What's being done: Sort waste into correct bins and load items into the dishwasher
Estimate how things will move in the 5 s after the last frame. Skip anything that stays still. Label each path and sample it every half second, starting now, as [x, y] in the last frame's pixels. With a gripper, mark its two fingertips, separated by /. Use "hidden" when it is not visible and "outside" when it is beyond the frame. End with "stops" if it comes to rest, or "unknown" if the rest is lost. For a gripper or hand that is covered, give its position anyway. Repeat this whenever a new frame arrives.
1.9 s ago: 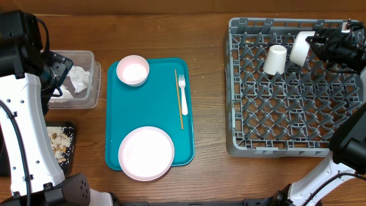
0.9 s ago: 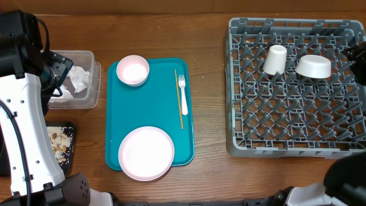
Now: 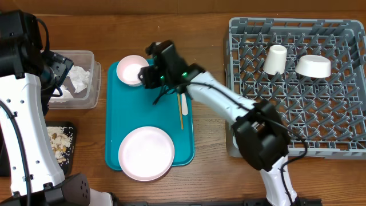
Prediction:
small pink bowl: [133, 70] [133, 70] [138, 76] hidden hidden hidden hidden [233, 57] [306, 56] [297, 63] [270, 71]
robot's right gripper: [140, 77]/[153, 74] [141, 76]/[154, 74] [146, 79]/[155, 78] [173, 70]/[178, 70] [145, 78]/[152, 73] [140, 102]/[145, 97] [139, 89]/[139, 89] [225, 31]/[225, 31] [323, 44]/[323, 44] [290, 55]/[290, 55] [269, 61]/[269, 61]

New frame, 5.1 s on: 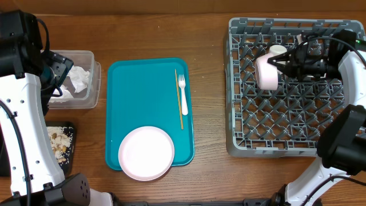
small pink bowl: [266, 72] [272, 75] [280, 78] [285, 85] stops
pink plate: [146, 153] [146, 153] [146, 153] [146, 153] [146, 153] [146, 153] [146, 153] [146, 153] [147, 152] [154, 133] [204, 84]
robot's right gripper: [267, 62]/[267, 63] [275, 64]/[276, 66] [286, 63]/[289, 68] [311, 58]/[318, 65] [283, 64]/[288, 67] [188, 94]/[204, 90] [171, 136]/[183, 130] [170, 147]/[180, 142] [173, 147]/[176, 145] [176, 133]/[176, 133] [231, 72]/[231, 72]

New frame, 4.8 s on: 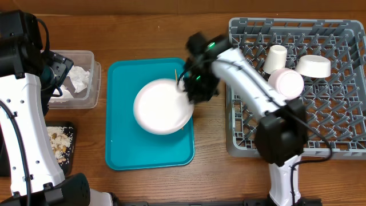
pink plate: [164, 106] [264, 49] [293, 21] [275, 25] [269, 32] [261, 46] [262, 54] stops
robot's right gripper: [191, 103]/[191, 103] [311, 55]/[311, 56] [327, 29]/[327, 29] [298, 37]/[298, 37] [291, 40]/[292, 40] [264, 40]/[288, 40] [225, 43]/[256, 44] [172, 70]/[197, 68] [159, 93]/[180, 90] [162, 97]/[182, 95] [164, 99]/[179, 98]

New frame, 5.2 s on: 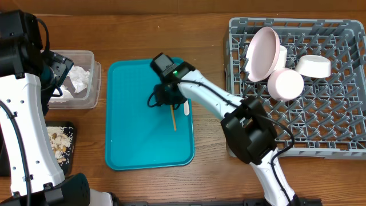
wooden chopstick: [170, 101] [167, 104] [162, 107] [191, 83] [230, 52] [248, 45] [244, 61] [241, 68] stops
robot's right gripper: [158, 103]/[171, 101] [162, 104]/[170, 102] [161, 107]/[164, 106] [161, 106]/[161, 105] [213, 50]/[214, 50] [252, 45]/[252, 45] [245, 50]/[248, 51] [239, 53]/[245, 53] [177, 74]/[196, 71] [172, 94]/[191, 90] [169, 93]/[187, 90]

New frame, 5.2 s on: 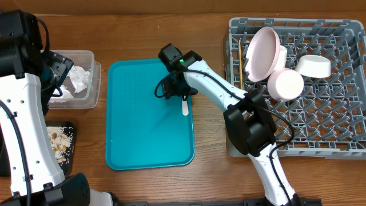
white plastic fork: [184, 95] [178, 97] [177, 98] [178, 99] [194, 67] [237, 47] [242, 56] [233, 66] stops
robot's right gripper: [169, 95]/[186, 92] [169, 98]/[180, 96] [175, 97]/[181, 95] [178, 97]/[180, 97] [183, 69]/[185, 69] [258, 38]/[260, 39] [246, 38]/[252, 38] [240, 43]/[258, 45] [258, 30]/[285, 35] [280, 107]/[316, 116] [268, 127]/[298, 134]

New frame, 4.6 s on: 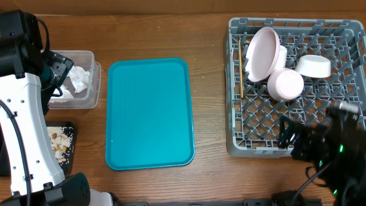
robot's left gripper: [46, 104]/[64, 72] [46, 104]/[64, 72] [46, 104]/[64, 72] [46, 104]/[64, 72] [46, 104]/[64, 72] [46, 104]/[64, 72] [46, 104]/[64, 72] [46, 104]/[64, 72] [46, 104]/[64, 72] [46, 104]/[64, 72] [48, 96]/[73, 69]
robot's right gripper: [281, 117]/[316, 125] [267, 127]/[298, 134] [266, 125]/[296, 132] [249, 117]/[275, 112] [248, 117]/[274, 112] [250, 122]/[279, 114] [254, 120]/[285, 112] [268, 115]/[298, 115] stops

